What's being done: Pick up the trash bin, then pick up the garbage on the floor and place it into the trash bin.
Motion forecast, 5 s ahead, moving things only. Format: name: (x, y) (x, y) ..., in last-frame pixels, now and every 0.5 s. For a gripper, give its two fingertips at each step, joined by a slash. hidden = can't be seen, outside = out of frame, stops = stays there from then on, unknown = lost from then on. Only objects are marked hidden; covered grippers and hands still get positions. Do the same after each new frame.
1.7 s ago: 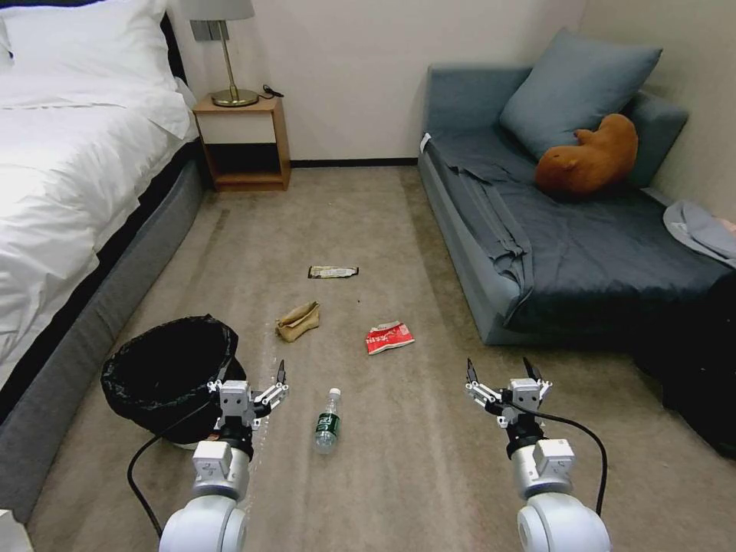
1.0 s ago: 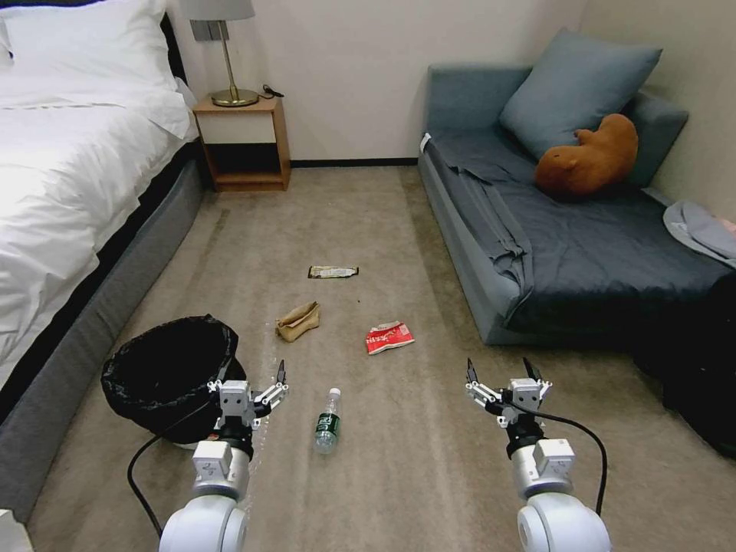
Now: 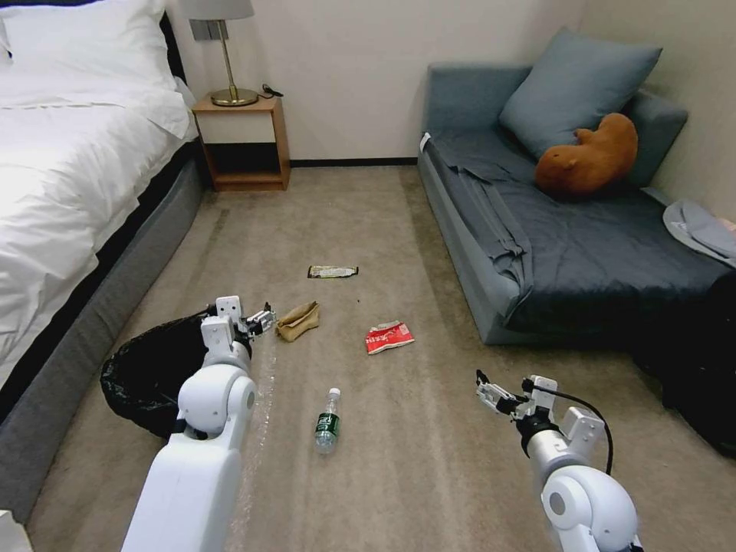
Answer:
trash bin with black liner: (175, 381) (175, 381) (175, 381) (175, 381) (175, 381) (174, 380) (174, 379) (171, 375) (178, 366) (155, 350) (157, 333)
robot's left gripper: (220, 312)/(268, 307) (184, 303)/(235, 300) (88, 310)/(147, 309) (83, 338)/(138, 340) (106, 351)/(155, 358) (89, 361)/(139, 369) (102, 369)/(128, 373) (114, 367)/(122, 368) (132, 344)/(137, 345) (119, 315)/(122, 316) (114, 302)/(118, 302)
robot's right gripper: (523, 388)/(479, 374) (521, 391)/(478, 378) (515, 393)/(472, 380) (508, 394)/(465, 382) (509, 396)/(466, 384) (503, 398)/(460, 386) (499, 393)/(456, 381) (497, 394)/(454, 382) (500, 403)/(457, 391) (493, 404)/(451, 394) (482, 402)/(440, 394)

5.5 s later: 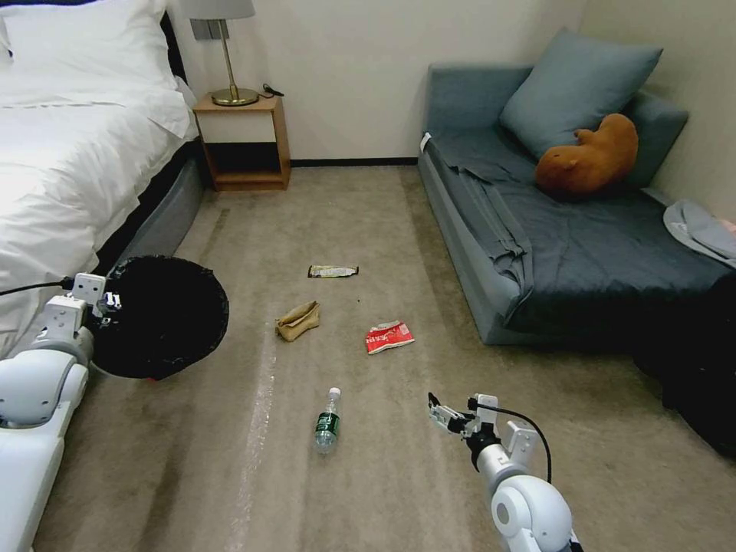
clear plastic bottle with green label: (328, 423) (328, 423) (328, 423) (328, 426) (328, 435) (328, 443) (327, 455) (325, 468) (324, 483) (323, 499) (322, 514)
red and white wrapper: (389, 337) (389, 337) (389, 337) (389, 339) (390, 345) (391, 351) (391, 358) (392, 366) (393, 375) (394, 385) (394, 394)
robot's right gripper: (472, 404)/(430, 397) (470, 408)/(429, 400) (470, 412)/(428, 404) (468, 413)/(426, 406) (467, 414)/(425, 407) (465, 415)/(423, 408) (464, 416)/(422, 410) (463, 418)/(421, 412) stops

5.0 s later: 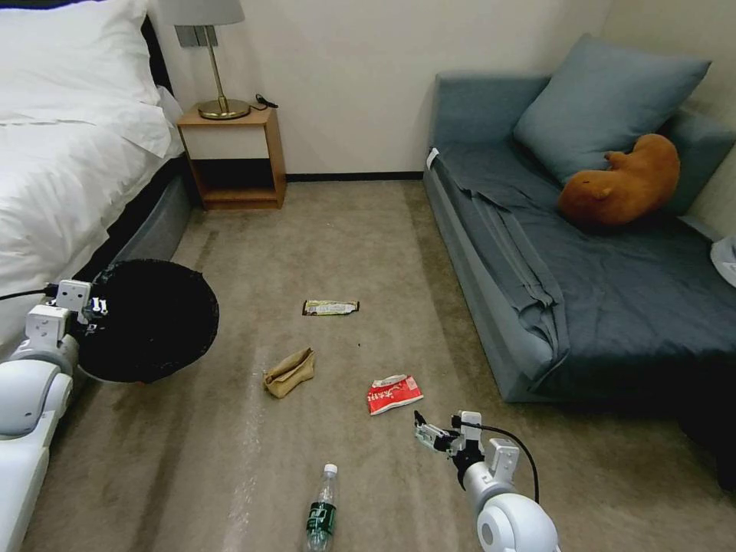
trash bin with black liner: (147, 321) (146, 322) (144, 323) (139, 323) (138, 328) (138, 333) (139, 335) (141, 335) (140, 335) (139, 331) (142, 328)
clear plastic bottle with green label: (322, 514) (322, 524) (322, 533) (322, 537) stops
red and white wrapper: (394, 394) (395, 402) (395, 410) stops
robot's left gripper: (95, 288)/(99, 289) (93, 291)/(97, 291) (92, 290)/(96, 291) (85, 290)/(89, 291) (86, 297)/(90, 297) (86, 300)/(90, 301) (92, 306)/(96, 306) (86, 306)/(90, 307) (84, 302)/(88, 303) (81, 298)/(85, 299) (88, 297)/(92, 297)
robot's right gripper: (458, 420)/(417, 415) (454, 420)/(412, 417) (445, 424)/(403, 425) (394, 436)/(353, 446) (356, 460)/(316, 479) (370, 445)/(337, 474) (362, 471)/(332, 508) (339, 493)/(310, 535) (330, 503)/(301, 547) (346, 481)/(318, 521) (371, 463)/(350, 508)

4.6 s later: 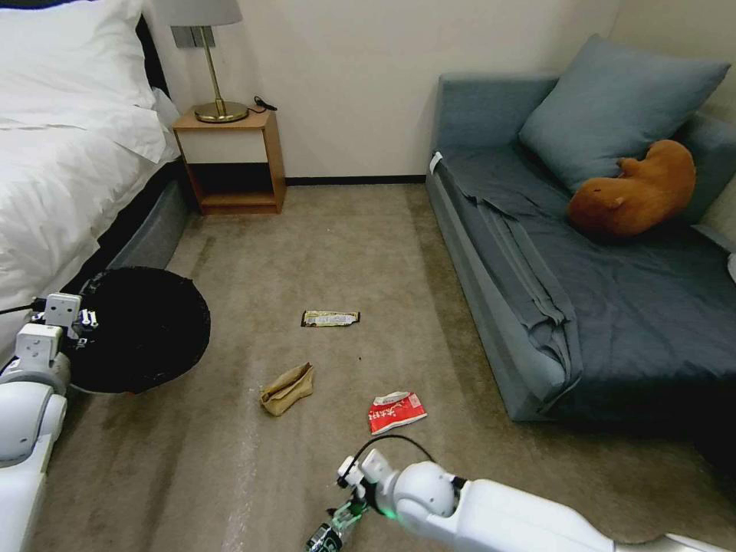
trash bin with black liner: (139, 330) (143, 328) (151, 329) (154, 330) (154, 333) (153, 334) (152, 335) (151, 334) (175, 331) (217, 330) (260, 328)
clear plastic bottle with green label: (327, 538) (327, 538) (327, 538) (325, 537) (321, 534) (322, 521) (324, 504) (337, 453) (354, 343) (335, 307) (266, 271)
robot's left gripper: (82, 298)/(86, 299) (88, 297)/(92, 297) (98, 298)/(102, 298) (100, 300)/(104, 300) (99, 303)/(103, 304) (98, 304)/(102, 305) (95, 308)/(100, 308) (93, 306)/(97, 307) (121, 303)/(125, 303) (168, 300)/(172, 301) (212, 300)/(216, 300)
robot's right gripper: (357, 473)/(329, 513) (371, 465)/(352, 511) (367, 470)/(363, 523) (353, 477)/(352, 530) (344, 485)/(346, 536) (353, 498)/(354, 523) (353, 509)/(353, 521) (366, 465)/(365, 476) (390, 342)/(387, 352) (377, 300)/(375, 310) (306, 288)/(300, 297)

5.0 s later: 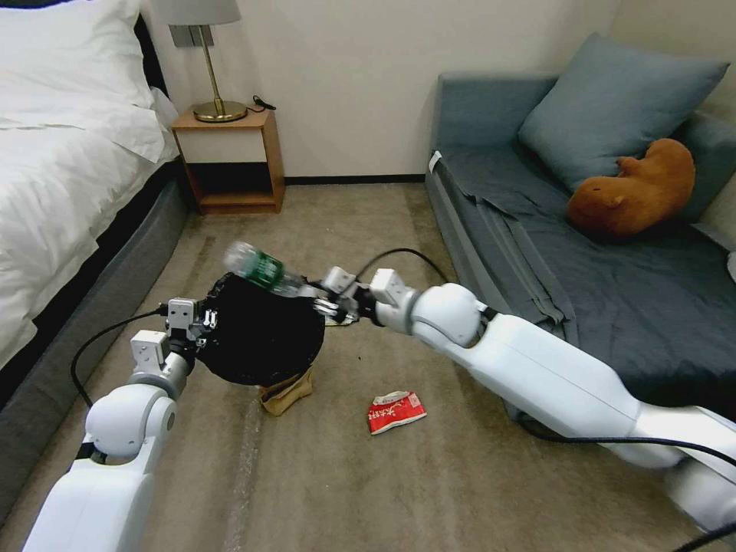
trash bin with black liner: (260, 328) (261, 329) (239, 329) (218, 329) (199, 329) (196, 330) (193, 331) (189, 331) (195, 330) (199, 334) (200, 336)
clear plastic bottle with green label: (266, 271) (216, 274) (218, 298) (219, 323) (220, 343) (217, 343) (214, 343) (211, 343) (215, 343) (217, 347) (219, 350)
red and white wrapper: (396, 413) (396, 413) (396, 413) (396, 413) (396, 413) (396, 413) (396, 413) (396, 413) (395, 410) (391, 398) (379, 358)
robot's left gripper: (212, 300)/(216, 300) (214, 302)/(217, 303) (206, 300)/(209, 300) (173, 297)/(176, 297) (136, 306)/(140, 306) (131, 306)/(135, 306) (138, 304)/(141, 304) (135, 306)/(138, 306) (146, 304)/(149, 304) (147, 309)/(150, 309) (150, 311)/(154, 311)
robot's right gripper: (306, 288)/(300, 297) (259, 298)/(252, 307) (264, 304)/(249, 321) (291, 298)/(262, 333) (357, 333)/(339, 366) (396, 367)/(382, 401) (406, 374)/(393, 408) (396, 391)/(389, 418) (395, 402)/(394, 408) (394, 392)/(394, 392) (378, 343)/(378, 343)

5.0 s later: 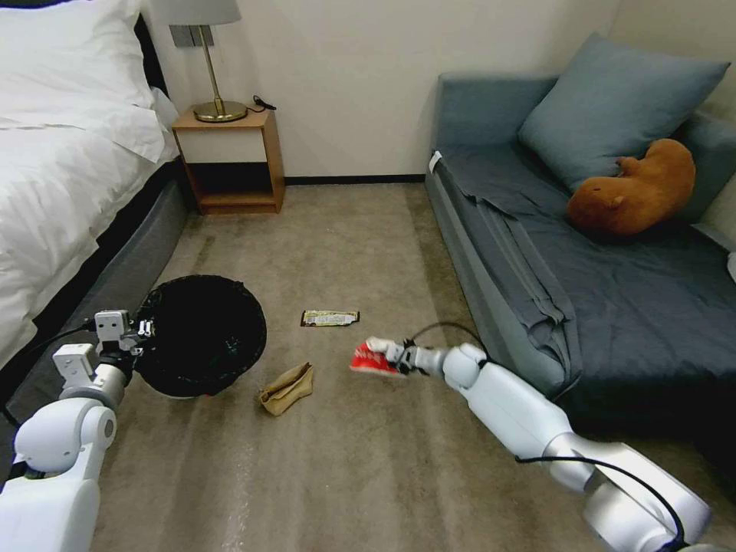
trash bin with black liner: (200, 336) (207, 333) (221, 329) (220, 333) (183, 332) (139, 329) (119, 319) (120, 318) (120, 321) (115, 322) (112, 322)
clear plastic bottle with green label: (219, 350) (224, 347) (235, 344) (234, 348) (199, 347) (159, 344) (141, 334) (142, 333) (142, 335) (136, 335) (133, 336)
red and white wrapper: (379, 358) (301, 304) (236, 294) (228, 317) (184, 331) (135, 338) (116, 328) (117, 327) (118, 330) (112, 330) (109, 330)
robot's left gripper: (150, 311)/(154, 311) (157, 305)/(160, 305) (170, 305)/(173, 304) (173, 309)/(177, 309) (150, 310)/(154, 309) (79, 304)/(83, 304) (58, 291)/(62, 291) (59, 289)/(63, 289) (57, 297)/(61, 297) (51, 296)/(55, 295) (51, 293)/(55, 293)
robot's right gripper: (378, 343)/(378, 343) (303, 278)/(302, 278) (248, 289)/(248, 289) (235, 306)/(234, 308) (238, 291)/(221, 315) (270, 293)/(248, 330) (314, 334)/(299, 369) (323, 346)/(309, 380) (329, 315)/(305, 344) (358, 314)/(327, 332) (382, 310)/(350, 326)

